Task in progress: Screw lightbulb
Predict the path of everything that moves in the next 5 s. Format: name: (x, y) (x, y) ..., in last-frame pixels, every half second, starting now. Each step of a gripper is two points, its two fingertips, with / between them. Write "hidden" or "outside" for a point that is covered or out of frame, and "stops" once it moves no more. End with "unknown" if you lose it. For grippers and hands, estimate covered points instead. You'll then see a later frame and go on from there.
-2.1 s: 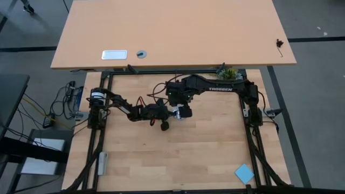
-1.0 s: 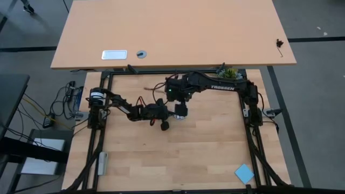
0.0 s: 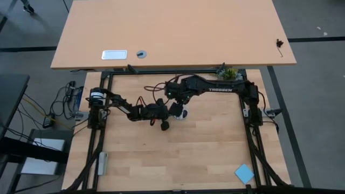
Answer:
robot's right gripper: (176, 109)/(179, 102) (176, 108)/(181, 101) (181, 109)/(179, 100) (179, 108)/(181, 100) (178, 107)/(181, 100) (178, 101)/(179, 97) (183, 102)/(183, 102) (183, 101)/(183, 101) (187, 103)/(187, 103) (189, 103)/(189, 103) (190, 107)/(190, 107)

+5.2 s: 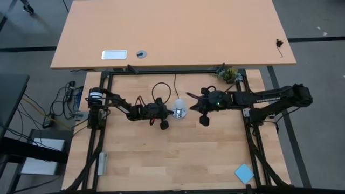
robot's left gripper: (173, 112)/(173, 112) (172, 111)/(172, 111) (171, 109)/(171, 109) (166, 108)/(166, 108) (164, 109)/(164, 109) (160, 110)/(160, 110) (158, 109)/(158, 109) (161, 110)/(161, 110) (165, 108)/(165, 108) (168, 108)/(168, 108) (172, 110)/(172, 110)

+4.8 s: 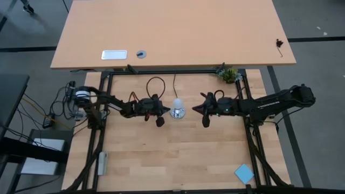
robot's right gripper: (193, 109)/(193, 108) (188, 103)/(189, 102) (180, 103)/(182, 98) (174, 103)/(179, 94) (175, 103)/(180, 95) (176, 105)/(181, 97) (175, 107)/(180, 99) (178, 107)/(177, 98) (174, 104)/(180, 95) (174, 106)/(182, 99) (177, 107)/(182, 100)

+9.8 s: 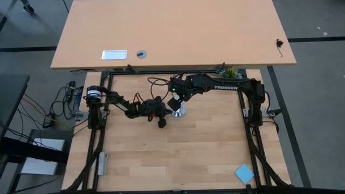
robot's right gripper: (174, 104)/(182, 96) (174, 105)/(182, 97) (176, 106)/(179, 97) (176, 106)/(175, 96) (173, 106)/(181, 98) (176, 105)/(180, 97) (177, 106)/(175, 97) (171, 105)/(176, 97) (175, 105)/(182, 96) (176, 105)/(181, 97) (180, 107)/(178, 97)

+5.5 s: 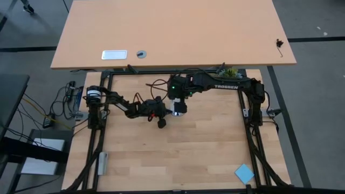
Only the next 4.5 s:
robot's right gripper: (175, 105)/(175, 94) (173, 104)/(180, 96) (174, 104)/(180, 97) (178, 106)/(177, 97) (174, 104)/(176, 94) (173, 103)/(180, 96) (176, 107)/(180, 98) (180, 107)/(179, 97) (174, 104)/(180, 94) (175, 104)/(182, 97)

